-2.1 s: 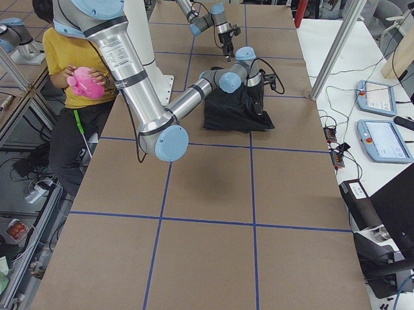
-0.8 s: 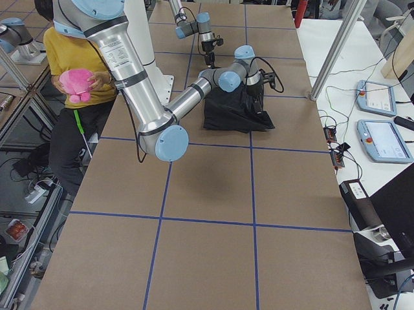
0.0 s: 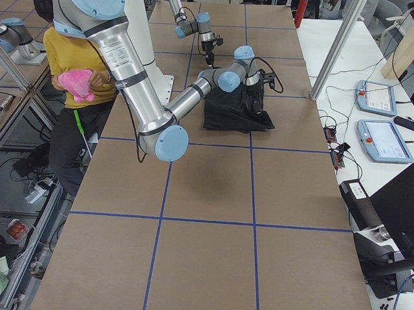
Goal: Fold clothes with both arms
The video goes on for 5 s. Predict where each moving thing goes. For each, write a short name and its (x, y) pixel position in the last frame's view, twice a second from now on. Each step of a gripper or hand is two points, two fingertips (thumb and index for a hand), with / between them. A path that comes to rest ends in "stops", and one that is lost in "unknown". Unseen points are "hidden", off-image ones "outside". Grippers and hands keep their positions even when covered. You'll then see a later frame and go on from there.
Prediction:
black T-shirt: (235, 103) (235, 103) (241, 92) (247, 80) (251, 73) stops
hand on the right: (93, 72)/(89, 80) (88, 69)/(89, 81) (88, 71)/(87, 82) (89, 73)/(85, 82) (89, 75)/(85, 83) stops
robot's left gripper: (212, 70)/(211, 71) (213, 68)/(212, 68) (221, 57)/(221, 57) (247, 46)/(247, 46) (275, 46)/(275, 46) (280, 40)/(278, 42) (275, 31)/(269, 37) (272, 31)/(266, 37) stops
robot's right gripper: (259, 104)/(260, 116) (259, 104)/(260, 116) (256, 102)/(257, 114) (253, 99)/(253, 111) (250, 98)/(251, 109) (247, 95)/(248, 107) (248, 78)/(248, 89) (238, 71)/(242, 79) (233, 73)/(242, 77) (231, 79)/(240, 82) (230, 79)/(238, 81)

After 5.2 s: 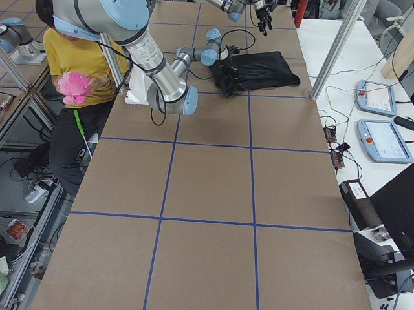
black T-shirt: (253, 72) (253, 72) (253, 72) (253, 73) (251, 80) stops
pink plush toy: (74, 87) (74, 87) (74, 88) (74, 88) (73, 89) (73, 89) (74, 90) (75, 96) (78, 97) (80, 97) (82, 96)
hand on the left: (58, 81)/(61, 92) (57, 80)/(61, 92) (57, 80)/(60, 92) (57, 80)/(60, 92) (58, 81)/(60, 92) (57, 81)/(60, 93) (57, 81)/(60, 94) (62, 84)/(62, 98) (65, 85)/(64, 98) (68, 85)/(66, 99) (70, 84)/(68, 98)
robot's left gripper: (270, 31)/(265, 37) (270, 31)/(265, 37) (270, 31)/(265, 37) (270, 31)/(265, 37) (270, 31)/(265, 37) (270, 31)/(265, 37) (266, 36)/(263, 40) (242, 55)/(240, 57) (223, 65)/(224, 67) (211, 65)/(211, 68) (206, 68)/(207, 70)
robot's right gripper: (231, 80)/(237, 82) (232, 80)/(236, 81) (232, 80)/(232, 80) (237, 84)/(237, 84) (231, 100)/(231, 100) (220, 98)/(223, 102) (234, 93)/(239, 102) (237, 87)/(240, 99) stops

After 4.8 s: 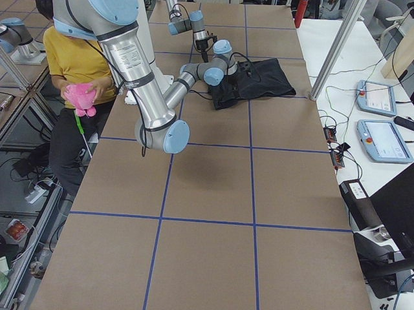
black T-shirt: (251, 82) (251, 82) (251, 82) (246, 82) (239, 81) (235, 81) stops
pink plush toy: (81, 98) (83, 95) (80, 94) (78, 92) (76, 89) (74, 87) (72, 85) stops
hand on the left: (69, 86)/(67, 99) (70, 82)/(68, 96) (67, 84)/(67, 99) (64, 84)/(64, 97) (61, 83)/(61, 95) (58, 83)/(60, 94) (56, 84)/(60, 96) stops
robot's left gripper: (207, 67)/(207, 69) (206, 69)/(207, 71) (205, 70)/(206, 72) (205, 72)/(205, 72) (198, 73)/(198, 73) (190, 68)/(190, 68) stops
robot's right gripper: (237, 88)/(239, 99) (237, 88)/(239, 99) (237, 88)/(239, 99) (237, 87)/(239, 99) (235, 87)/(237, 99) (223, 82)/(225, 94) (215, 81)/(215, 93) (213, 81)/(210, 92) (211, 89)/(207, 99) (209, 91)/(205, 100) (207, 94)/(205, 99)

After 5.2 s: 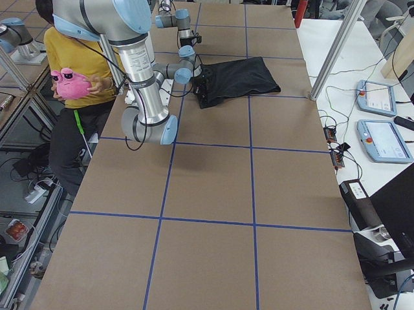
black T-shirt: (233, 80) (233, 80) (232, 80) (231, 81) (228, 82) (226, 84) (223, 86) (225, 86) (228, 85) (231, 85) (233, 86)
pink plush toy: (71, 85) (74, 87) (75, 88) (74, 87) (76, 87) (84, 85) (92, 84) (87, 85) (78, 87) (77, 82) (80, 83)
hand on the left: (54, 85)/(61, 98) (57, 85)/(61, 98) (58, 85)/(62, 98) (57, 86)/(62, 100) (62, 84)/(68, 96) (75, 77)/(81, 85) (89, 70)/(94, 75) (81, 76)/(87, 83) (65, 86)/(72, 99) (65, 86)/(75, 98) (68, 86)/(78, 97)
hand on the right: (87, 79)/(87, 90) (88, 78)/(89, 90) (89, 77)/(89, 89) (89, 76)/(87, 87) (89, 78)/(85, 87) (90, 84)/(86, 91) (91, 90)/(86, 96) (92, 85)/(87, 91) (93, 74)/(88, 82) (88, 67)/(81, 74) (90, 70)/(84, 77)
robot's left gripper: (190, 69)/(190, 69) (190, 69)/(190, 69) (190, 69)/(190, 69) (189, 68)/(189, 68) (185, 61)/(185, 61) (185, 59)/(185, 59) (198, 55)/(197, 55) (213, 54)/(213, 54) (230, 57)/(230, 58) (238, 64)/(238, 64) (241, 68)/(241, 68)
robot's right gripper: (207, 94)/(205, 99) (207, 94)/(207, 95) (210, 92)/(210, 92) (210, 86)/(210, 86) (187, 82)/(187, 82) (185, 77)/(185, 78) (201, 77)/(201, 78) (216, 77)/(215, 77) (228, 79)/(228, 79) (240, 84)/(240, 84) (246, 86)/(246, 86)

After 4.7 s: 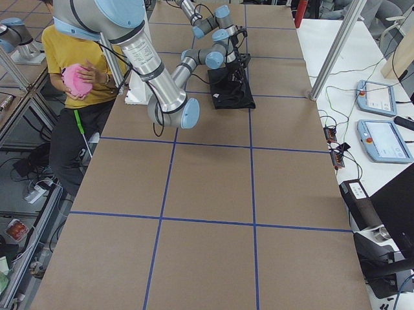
pink plush toy: (78, 80) (81, 84) (85, 88) (88, 91) (87, 91) (85, 89) (50, 54) (79, 83) (81, 88) (80, 89) (77, 89)
hand on the left: (67, 85)/(77, 97) (69, 86)/(78, 97) (71, 87)/(79, 98) (72, 87)/(80, 98) (72, 89)/(80, 99) (69, 87)/(77, 97) (35, 53)/(42, 66) (63, 79)/(71, 87) (65, 84)/(72, 92) (64, 86)/(70, 95) (60, 83)/(66, 92)
hand on the right: (85, 65)/(78, 71) (92, 72)/(86, 79) (99, 79)/(93, 87) (104, 84)/(99, 93) (104, 85)/(99, 97) (103, 90)/(93, 106) (93, 96)/(87, 105) (100, 87)/(94, 97) (99, 86)/(92, 96) (97, 86)/(90, 96) (94, 84)/(86, 92)
robot's left gripper: (240, 65)/(240, 66) (242, 69)/(242, 69) (245, 68)/(245, 69) (249, 52)/(247, 57) (249, 48)/(246, 52) (249, 47)/(246, 52) (249, 47)/(246, 52) (249, 47)/(246, 52) (247, 44)/(243, 49) (248, 29)/(244, 36) (250, 9)/(248, 16)
robot's right gripper: (243, 85)/(243, 85) (247, 87)/(247, 87) (254, 84)/(253, 86) (252, 68)/(248, 79) (233, 74)/(231, 83) (242, 86)/(242, 87) (256, 88)/(256, 88) (269, 88)/(269, 88) (276, 89)/(276, 89) (276, 88)/(277, 95) (272, 104)/(275, 117)

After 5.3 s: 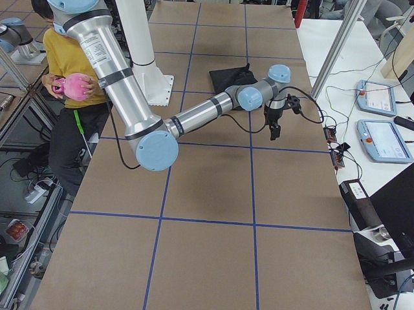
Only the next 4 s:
hand on the left: (56, 77)/(61, 85) (56, 80)/(61, 88) (56, 82)/(62, 92) (56, 84)/(62, 95) (58, 93)/(66, 103) (59, 95)/(65, 104) (59, 94)/(65, 103) (59, 90)/(65, 99) (59, 87)/(65, 95)
hand on the right: (90, 79)/(83, 86) (90, 80)/(83, 87) (91, 80)/(84, 88) (91, 80)/(85, 88) (93, 86)/(85, 94) (94, 90)/(86, 98) (94, 92)/(87, 102) stops
robot's left gripper: outside/(247, 4) outside/(232, 2) outside/(227, 1) outside outside outside outside outside outside/(222, 1)
robot's right gripper: (267, 126)/(272, 140) (249, 169)/(255, 188) (219, 207)/(222, 229) (208, 221)/(209, 246) (214, 204)/(215, 228) (214, 194)/(215, 217) (210, 198)/(210, 221) stops

